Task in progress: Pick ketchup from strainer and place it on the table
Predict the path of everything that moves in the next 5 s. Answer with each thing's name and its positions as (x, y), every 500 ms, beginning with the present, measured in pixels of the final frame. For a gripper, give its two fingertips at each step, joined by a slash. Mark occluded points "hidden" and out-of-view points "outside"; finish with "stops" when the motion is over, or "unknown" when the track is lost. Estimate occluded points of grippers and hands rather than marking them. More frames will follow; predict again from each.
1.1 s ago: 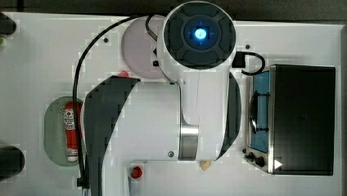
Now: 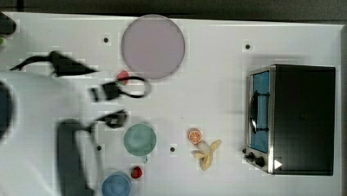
red ketchup bottle: hidden (74, 130) (74, 130) (74, 130) (74, 130) (75, 130) (75, 131) (66, 130) (54, 126) hidden hidden
gripper: (115, 113)/(80, 96) (58, 136)/(25, 132) (52, 134)/(22, 135) (70, 131)/(44, 132) (79, 128)/(55, 128) (83, 127)/(63, 127) (81, 129)/(65, 129) (67, 131)/(50, 128) (64, 124)/(43, 122) (108, 103)/(87, 101) (181, 89)/(160, 85)

